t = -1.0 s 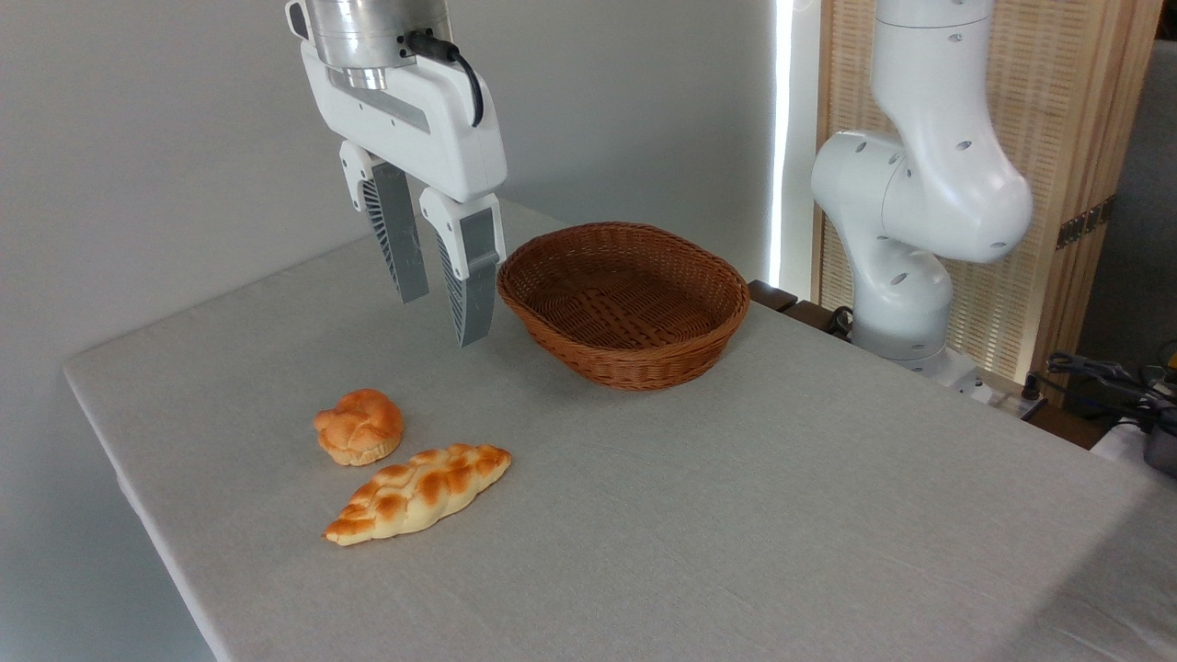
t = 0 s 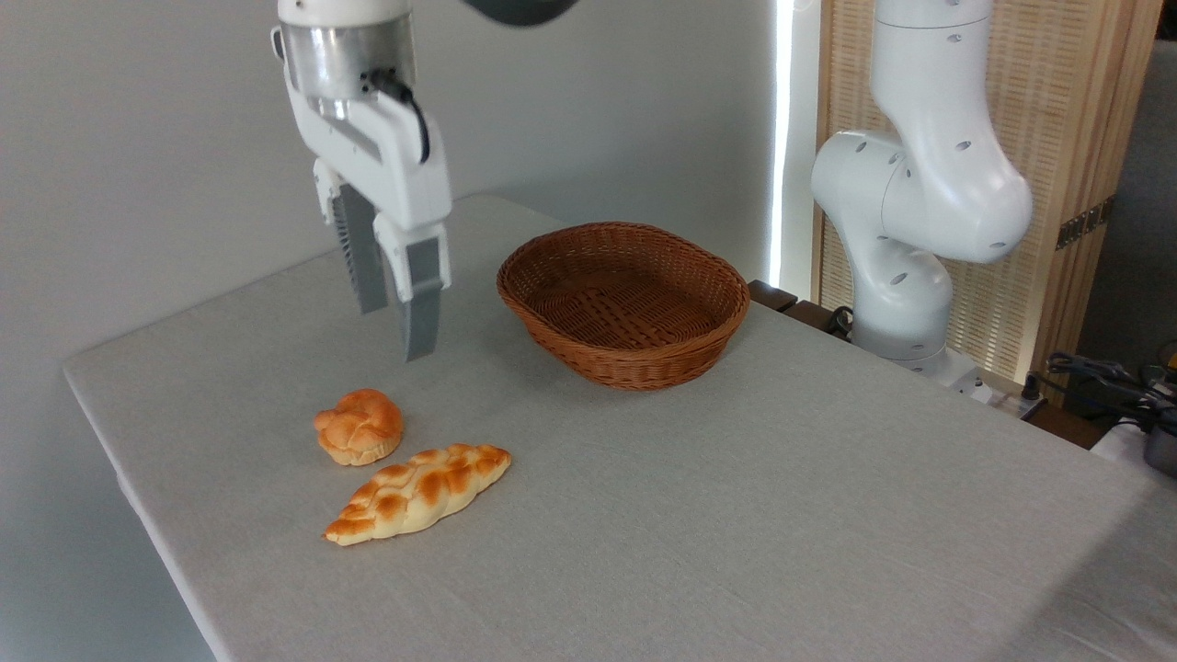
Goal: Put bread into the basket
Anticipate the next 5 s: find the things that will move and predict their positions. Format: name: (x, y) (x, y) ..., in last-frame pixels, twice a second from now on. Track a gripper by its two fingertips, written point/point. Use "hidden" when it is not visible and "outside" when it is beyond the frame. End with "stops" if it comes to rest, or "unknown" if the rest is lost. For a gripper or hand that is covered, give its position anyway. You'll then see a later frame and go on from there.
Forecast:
small round bread roll: (361, 427) (361, 427) (361, 426) (361, 425) (361, 424) (386, 384) (451, 288) (566, 242) (583, 252) (596, 272) (603, 279)
white gripper with gray fingers: (373, 309)/(419, 357) (354, 350)/(387, 400) (340, 385)/(361, 435) (347, 395)/(365, 440) (353, 404)/(366, 438) (381, 370)/(389, 390) (445, 275)/(451, 289) (557, 234)/(562, 243) (572, 244)/(578, 255) (546, 232)/(551, 256) (456, 219)/(493, 259)

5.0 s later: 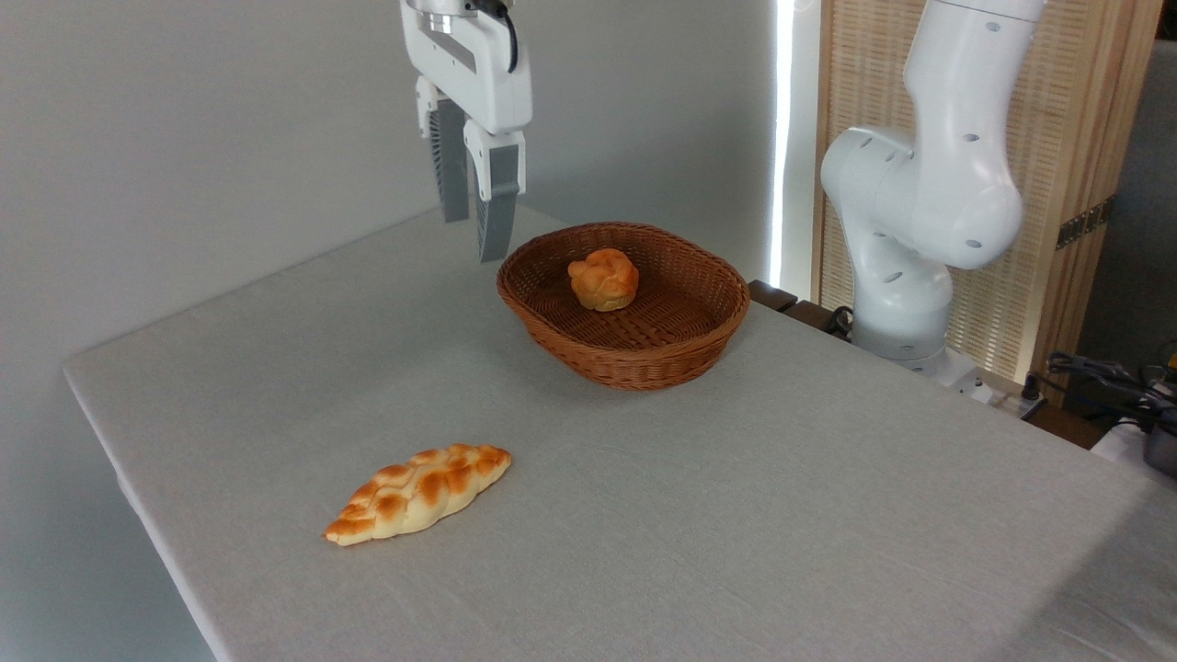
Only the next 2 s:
white gripper with gray fingers: (456, 219)/(493, 259) (414, 289)/(465, 333) (410, 296)/(465, 340) (402, 310)/(462, 356) (401, 313)/(462, 359)

